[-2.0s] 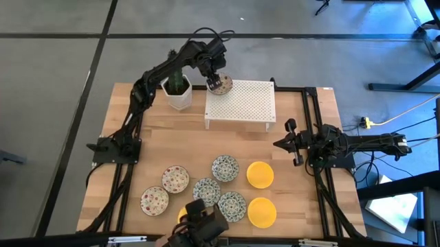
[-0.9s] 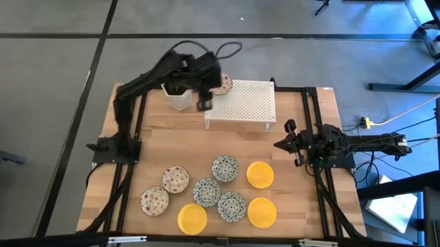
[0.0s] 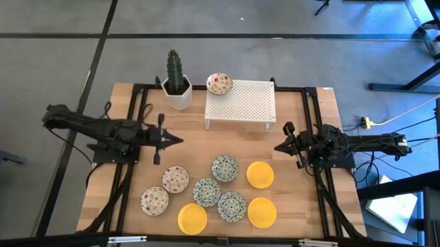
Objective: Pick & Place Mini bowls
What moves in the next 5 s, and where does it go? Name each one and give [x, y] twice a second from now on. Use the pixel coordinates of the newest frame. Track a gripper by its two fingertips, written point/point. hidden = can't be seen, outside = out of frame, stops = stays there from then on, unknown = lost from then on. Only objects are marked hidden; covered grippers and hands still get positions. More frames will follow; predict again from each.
robot's left gripper: [183, 141]/[183, 141] [177, 142]/[177, 142] [176, 132]/[176, 132] [175, 126]/[175, 126] [186, 129]/[186, 129] [170, 127]/[170, 127] stops
robot's right gripper: [274, 149]/[273, 149] [274, 149]/[274, 149] [278, 141]/[278, 140] [281, 139]/[281, 138] [272, 142]/[272, 141] [273, 140]/[273, 140] [272, 139]/[272, 139] [260, 140]/[260, 140] [266, 155]/[268, 151] [263, 169]/[267, 158] [264, 171]/[268, 161]

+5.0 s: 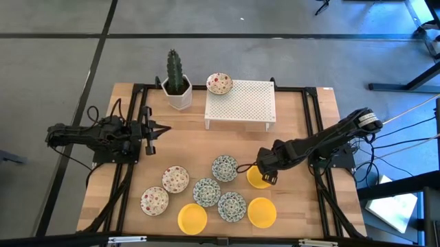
yellow mini bowl: [260, 175] [260, 175] [260, 175] [260, 175] [260, 175] [260, 175] [260, 149] [259, 122] [259, 105] [259, 92] [259, 85]
robot's right gripper: [264, 171]/[268, 161] [262, 171]/[265, 161] [261, 170]/[264, 160] [261, 170]/[266, 161] [259, 170]/[264, 160] [260, 168]/[262, 163] [260, 165]/[260, 164] [258, 133]/[258, 133] [272, 77]/[272, 77] [266, 83]/[266, 83] [267, 79]/[267, 79]

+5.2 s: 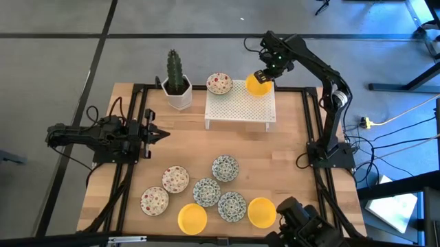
robot's left gripper: [170, 134]/[170, 134] [170, 134]/[170, 134] [170, 134]/[170, 134] [170, 134]/[170, 134] [171, 134]/[171, 135] [172, 135]/[172, 135] [173, 137]/[173, 137] [173, 137]/[173, 137] [173, 134]/[173, 134] [174, 134]/[174, 134] [185, 135]/[185, 135]
robot's right gripper: [267, 80]/[267, 80] [267, 83]/[267, 83] [266, 84]/[269, 82] [266, 80]/[273, 76] [254, 89]/[254, 88] [263, 112]/[263, 111] [257, 129]/[257, 129] [270, 141]/[270, 141] [273, 147]/[273, 147] [270, 147]/[270, 147] [261, 148]/[261, 147]

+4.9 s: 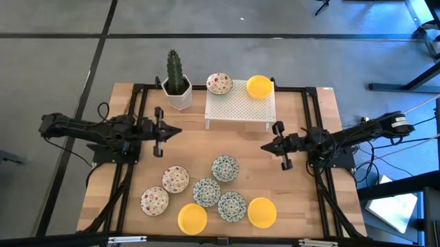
robot's left gripper: [183, 131]/[183, 131] [190, 142]/[190, 142] [192, 143]/[191, 143] [191, 145]/[191, 145] [191, 145]/[191, 145] [191, 145]/[191, 145] [185, 145]/[185, 145] [179, 139]/[179, 140] stops
robot's right gripper: [262, 147]/[262, 147] [263, 148]/[263, 148] [252, 153]/[252, 153] [249, 160]/[249, 160] [248, 160]/[248, 159] stops

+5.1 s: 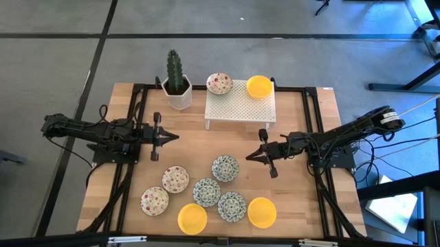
robot's right gripper: [246, 158]/[246, 158] [246, 159]/[246, 158] [246, 159]/[246, 158] [246, 158]/[246, 157] [233, 167]/[233, 167] [227, 167]/[229, 158] [230, 163]/[233, 154] [231, 162]/[235, 154] [227, 165]/[231, 156] [228, 162]/[228, 160] [223, 158]/[224, 158]

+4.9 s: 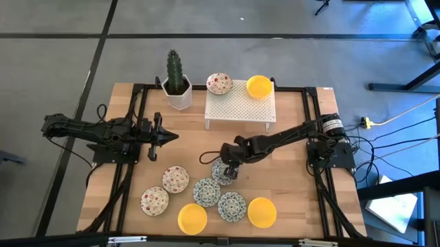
blue-green patterned mini bowl: [224, 171] [221, 160] [229, 128] [235, 102] [237, 104] stops
robot's right gripper: [225, 160]/[225, 160] [222, 145]/[222, 145] [227, 112]/[228, 111] [236, 92]/[237, 92] [235, 99]/[235, 98] [239, 96]/[239, 95] [240, 100]/[241, 98] [239, 100]/[241, 96] [237, 85]/[239, 80] [257, 83]/[257, 83] [265, 99]/[266, 90]

